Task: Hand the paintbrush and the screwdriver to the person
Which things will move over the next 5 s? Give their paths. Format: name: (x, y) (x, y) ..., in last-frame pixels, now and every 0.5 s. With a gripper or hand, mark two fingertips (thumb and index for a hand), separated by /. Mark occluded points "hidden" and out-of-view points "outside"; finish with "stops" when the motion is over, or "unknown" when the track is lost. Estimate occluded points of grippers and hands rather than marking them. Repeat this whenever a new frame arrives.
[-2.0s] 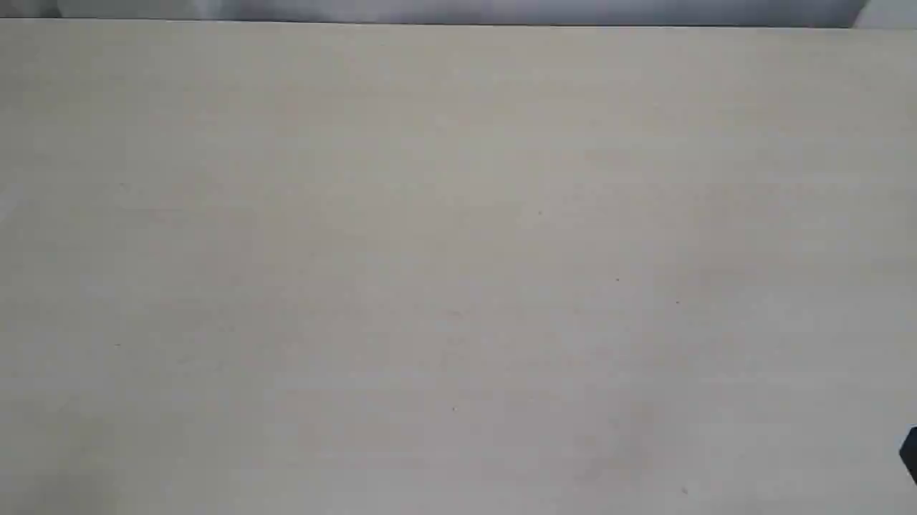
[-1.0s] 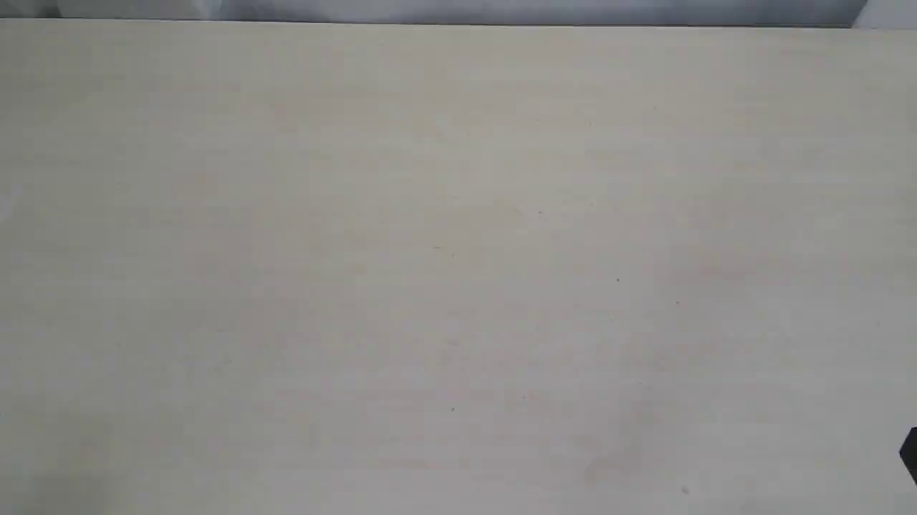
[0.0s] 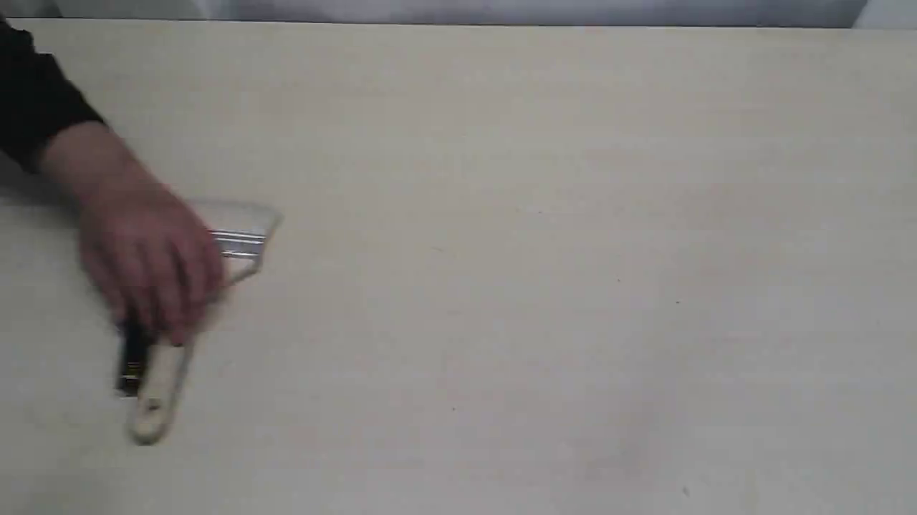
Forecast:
wide wooden paintbrush: (192, 303) (420, 305) stops
black and gold screwdriver: (140, 320) (361, 328) (309, 328) (268, 328) stops
person's hand: (119, 318)/(149, 338) (349, 323)/(380, 336) (313, 159)/(360, 201) (274, 17)/(334, 84) (234, 3)/(305, 64) (227, 0)/(303, 48) (233, 0)/(306, 53) (238, 0)/(309, 58) stops
robot's right gripper: outside outside outside outside outside (697, 83)/(744, 65) (658, 134)/(689, 126) (763, 70)/(777, 65) outside (465, 114)/(533, 85) (371, 277)/(443, 258)

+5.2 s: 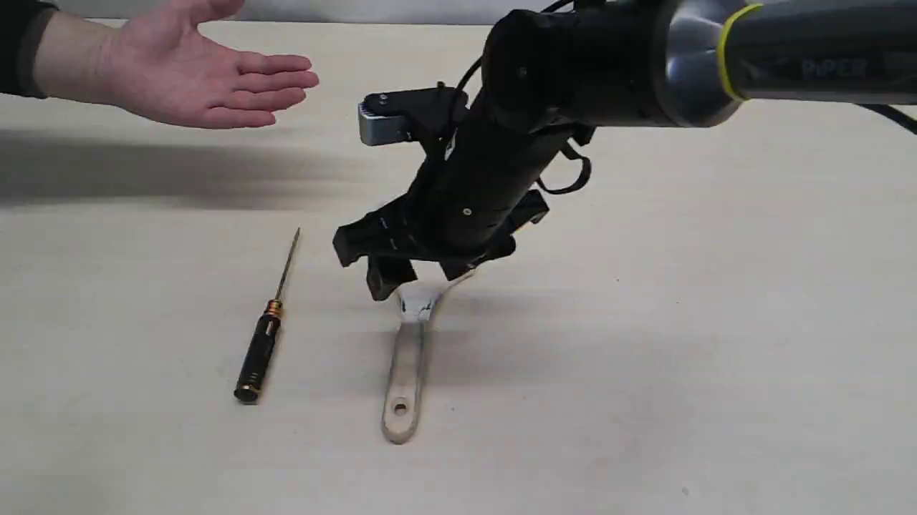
wide wooden paintbrush: (420, 305) (417, 302) (403, 289) (393, 278) (393, 276) (393, 276) (405, 275) (313, 134) (227, 112) hidden hidden
black and gold screwdriver: (268, 328) (268, 328) (268, 328) (268, 329) (268, 329) (268, 329) (268, 329) (268, 329) (268, 329) (268, 329) (255, 301)
person's hand: (242, 3)/(309, 63) (241, 8)/(308, 73) (241, 12)/(308, 77) (242, 12)/(308, 77) (244, 10)/(309, 74) (244, 10)/(311, 74) (248, 12)/(314, 76) (250, 39)/(320, 97) (225, 83)/(294, 142) outside outside
robot's right gripper: (372, 290)/(443, 272) (377, 330)/(445, 313) (406, 322)/(457, 308) (435, 315)/(484, 295) (401, 308)/(448, 285) (390, 316)/(433, 289) (411, 304)/(438, 283) (303, 107)/(340, 88) (231, 163)/(274, 136) (190, 201)/(257, 170) (219, 281)/(284, 253)

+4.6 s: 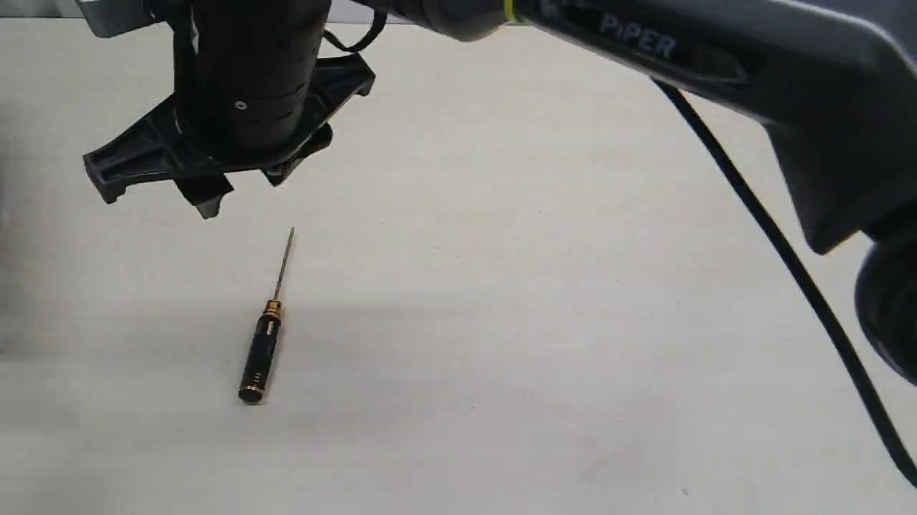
black and gold screwdriver: (268, 329) (252, 294) (235, 258) (219, 223) (178, 204) (138, 185) hidden hidden hidden hidden hidden
person's hand: outside outside outside (236, 103)/(314, 160) (196, 142)/(266, 198) (155, 182)/(218, 236) outside outside outside outside outside
robot's right gripper: (200, 209)/(268, 177) (225, 297)/(287, 270) (251, 346)/(300, 322) (224, 265)/(247, 250) (150, 145)/(178, 126) (219, 122)/(226, 117) outside (315, 302)/(325, 287) outside (465, 496)/(469, 484) (779, 246)/(785, 242)

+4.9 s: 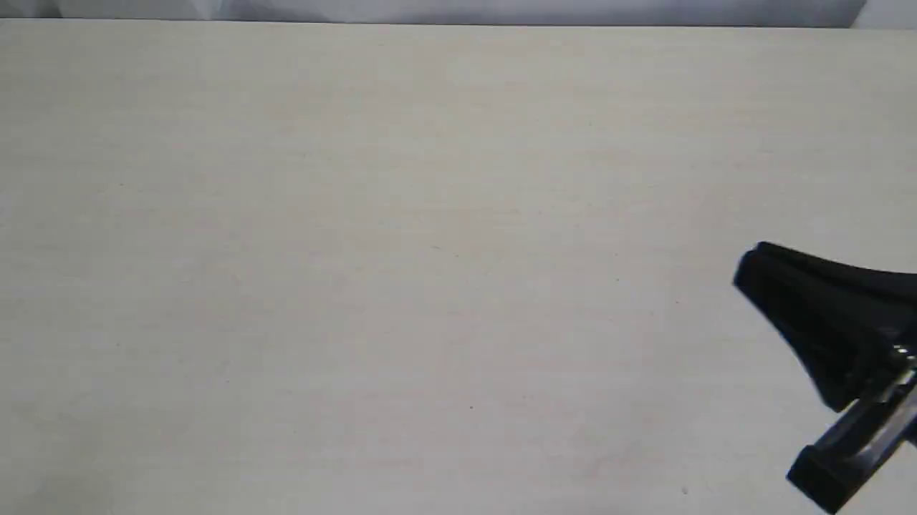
robot's right gripper: (715, 266)/(720, 262) outside outside outside outside outside outside stops

